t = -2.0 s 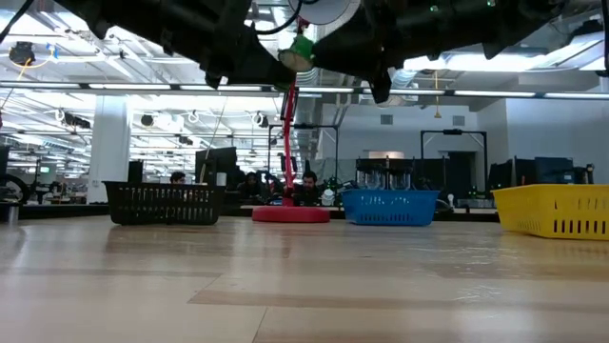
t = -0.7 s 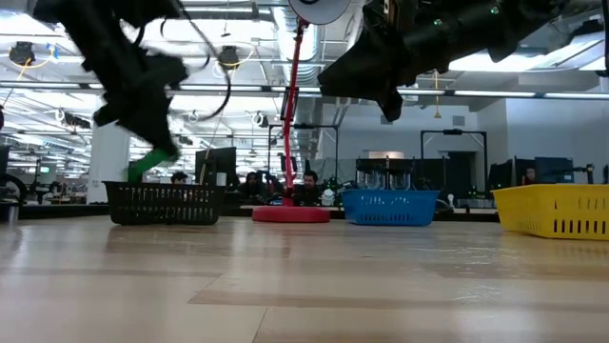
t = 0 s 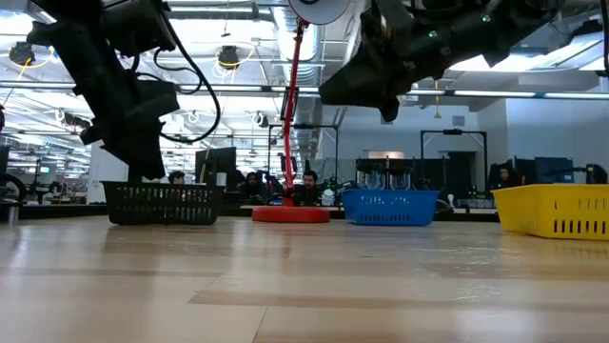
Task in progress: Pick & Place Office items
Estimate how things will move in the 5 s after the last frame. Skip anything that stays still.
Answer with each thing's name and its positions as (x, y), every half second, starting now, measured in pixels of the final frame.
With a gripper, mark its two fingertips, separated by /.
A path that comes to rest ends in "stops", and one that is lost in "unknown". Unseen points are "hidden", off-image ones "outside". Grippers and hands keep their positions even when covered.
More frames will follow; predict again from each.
watch with brown strap: hidden hidden hidden hidden hidden hidden hidden hidden hidden (565, 139) (499, 142)
robot's left gripper: (156, 179)/(163, 178) (189, 151)/(194, 147) (204, 127)/(209, 121) (205, 126)/(210, 120) (206, 125)/(211, 119) (211, 120)/(216, 113) (212, 118)/(217, 111) (212, 117)/(217, 110) stops
robot's right gripper: (319, 92)/(320, 99) (317, 80)/(318, 87) (318, 22)/(314, 42) outside outside outside outside outside outside (532, 119)/(530, 119) (497, 170)/(496, 170)

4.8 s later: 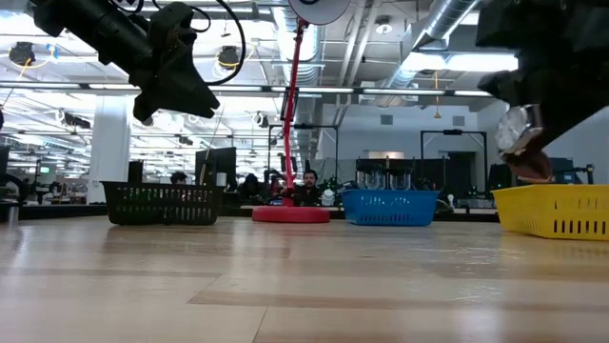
watch with brown strap: (523, 143) (462, 141) (439, 126) (413, 93) (387, 61) (362, 29) (320, 41) (305, 40) (301, 46) (302, 48) (300, 62)
robot's left gripper: (215, 114)/(219, 107) (216, 113)/(220, 106) (216, 113)/(219, 106) (229, 58)/(229, 48) (258, 45)/(257, 36) (280, 41)/(278, 30) (314, 70)/(316, 51) (312, 78)/(313, 56) (312, 74)/(312, 64) (311, 73)/(310, 68) (306, 95)/(306, 93)
robot's right gripper: (511, 161)/(509, 161) (446, 151)/(445, 151) (424, 135)/(424, 135) (421, 134)/(420, 134) (372, 86)/(372, 87) (351, 35)/(351, 37) (304, 48)/(305, 50) (292, 45)/(292, 48) (285, 52)/(285, 56) (286, 55)/(288, 63) (293, 69)/(296, 84)

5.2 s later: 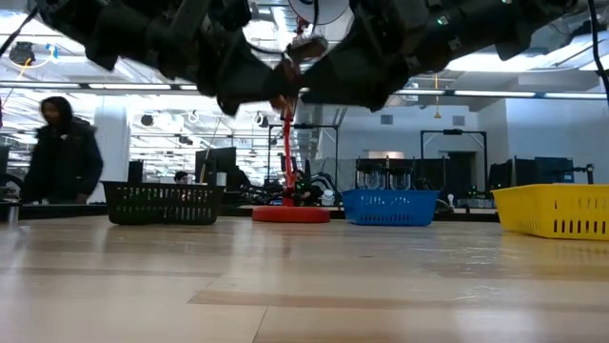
watch with brown strap: (298, 71) (228, 84) (191, 140) (184, 160) hidden hidden hidden hidden hidden hidden hidden
robot's left gripper: (299, 97)/(299, 96) (226, 94)/(226, 93) (190, 151)/(191, 151) (178, 172)/(181, 171) (176, 173)/(184, 170) (196, 146)/(200, 143) (196, 84)/(196, 84) (182, 61)/(182, 61) (181, 68)/(181, 68) (175, 66)/(175, 66) (171, 71)/(171, 71)
robot's right gripper: (298, 82)/(301, 97) (315, 118)/(319, 134) (312, 121)/(318, 135) (309, 126)/(316, 139) (309, 126)/(316, 139) (306, 129)/(314, 141) (351, 85)/(351, 86) (436, 56)/(435, 58) (477, 77)/(475, 78) (506, 86)/(504, 87) (518, 64)/(515, 65)

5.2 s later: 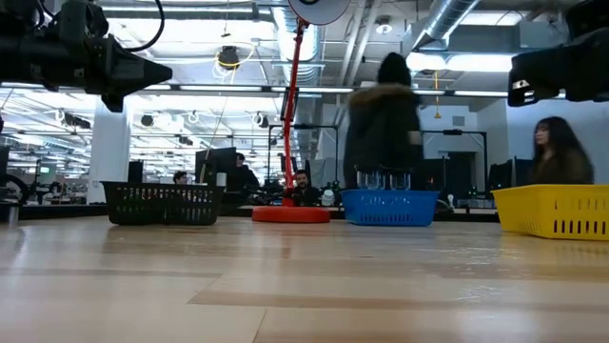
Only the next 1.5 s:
robot's right gripper: (516, 63)/(514, 64) (504, 70)/(502, 71) stops

